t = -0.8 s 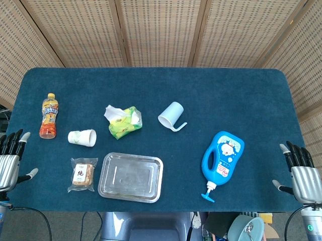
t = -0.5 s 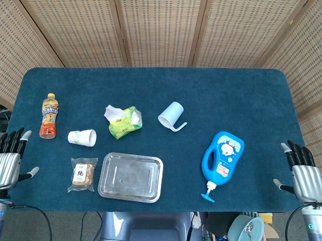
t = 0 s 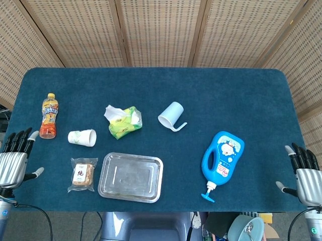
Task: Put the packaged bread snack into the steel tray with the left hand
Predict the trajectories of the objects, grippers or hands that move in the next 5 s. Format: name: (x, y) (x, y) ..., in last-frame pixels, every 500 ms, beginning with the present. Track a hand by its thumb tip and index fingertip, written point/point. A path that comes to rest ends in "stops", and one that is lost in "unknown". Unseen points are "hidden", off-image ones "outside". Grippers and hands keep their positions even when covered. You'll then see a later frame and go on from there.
packaged bread snack: (83, 175) (83, 175) (83, 175) (83, 175) (83, 175) (84, 175) (84, 169) (85, 169) (92, 168) (111, 169) (130, 175)
left hand: (43, 169)/(38, 132) (50, 175)/(48, 138) (69, 180)/(70, 145) (86, 191)/(88, 155) (80, 191)/(80, 156) (81, 187)/(81, 155) (80, 180)/(82, 154) (81, 179)/(84, 156) (87, 179)/(90, 156) (104, 180)/(110, 157) (121, 185)/(130, 160)
right hand: (277, 182)/(286, 146) (280, 180)/(289, 144) (283, 181)/(293, 146) (285, 177)/(297, 142) (285, 178)/(299, 144) (286, 181)/(300, 147) (285, 183)/(298, 147) (284, 183)/(297, 148) (284, 183)/(297, 148) (287, 184)/(302, 150) (292, 188)/(310, 153)

